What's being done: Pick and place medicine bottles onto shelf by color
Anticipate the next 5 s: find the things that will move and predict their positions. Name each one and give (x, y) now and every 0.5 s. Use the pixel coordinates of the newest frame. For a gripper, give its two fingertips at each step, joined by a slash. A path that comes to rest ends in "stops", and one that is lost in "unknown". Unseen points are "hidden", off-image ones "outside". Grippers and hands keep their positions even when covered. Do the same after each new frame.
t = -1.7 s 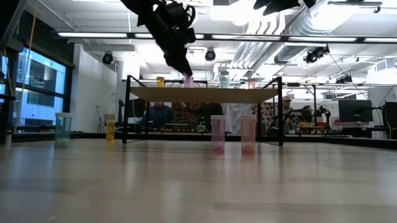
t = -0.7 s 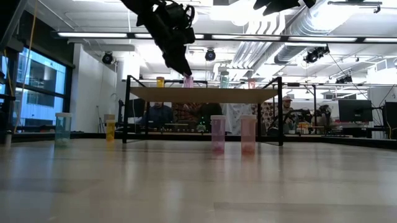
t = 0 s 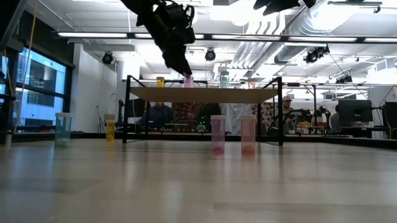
robot's left gripper: (187, 76)/(188, 73) (187, 76)/(188, 73) (193, 64)/(194, 60) (185, 55)/(185, 50) (177, 35)/(175, 27) (156, 9)/outside outside outside stops
robot's right gripper: (254, 10)/(262, 16) (254, 10)/(262, 16) (254, 10)/(262, 16) (254, 10)/(262, 16) (257, 13)/(263, 21) (285, 17)/(291, 27) (343, 12)/(347, 26) outside outside outside outside

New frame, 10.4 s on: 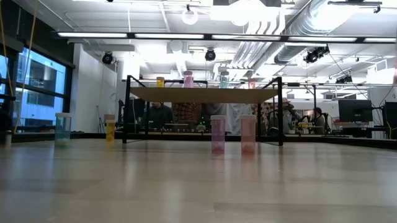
pink medicine bottle: (396, 74) (340, 53) (301, 50) (278, 56) (262, 55) (259, 63) (258, 73) (257, 80) stops
robot's right gripper: outside (332, 41)/(334, 44) (296, 42)/(299, 44) (275, 53)/(278, 54) (260, 50)/(263, 52) (256, 60)/(259, 62) (256, 75)/(259, 77) (255, 77)/(257, 78) (254, 79)/(256, 81) stops

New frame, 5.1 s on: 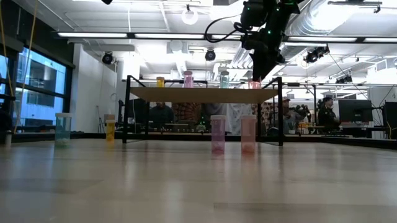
robot's left gripper: outside outside outside outside outside (123, 26)/(124, 23) (103, 47)/(108, 46) (99, 63)/(106, 63) (106, 70)/(110, 69) (111, 69)/(109, 70) (114, 76)/(110, 76)
robot's right gripper: (255, 82)/(259, 83) (255, 81)/(258, 83) (254, 81)/(258, 82) (251, 78)/(257, 80) (247, 65)/(253, 66) (252, 44)/(258, 47) (264, 26)/(269, 30) stops

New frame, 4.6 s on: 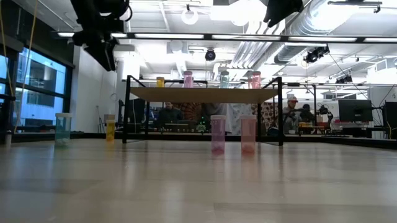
robot's left gripper: (112, 69)/(108, 70) (113, 78)/(109, 78) (110, 87)/(106, 88) (109, 94)/(106, 95) (111, 96)/(108, 95) (111, 75)/(109, 74) (104, 65)/(103, 61) (104, 52)/(101, 45) (111, 59)/(105, 50) (125, 44)/(116, 34) (125, 35)/(115, 24)
robot's right gripper: (265, 24)/(269, 28) (265, 24)/(269, 28) (265, 24)/(269, 28) (269, 27)/(274, 30) (269, 27)/(274, 30) (270, 27)/(274, 31) (278, 34)/(282, 36) (291, 30)/(296, 33) (318, 43)/(323, 45) (348, 47)/(356, 54) (395, 28)/outside

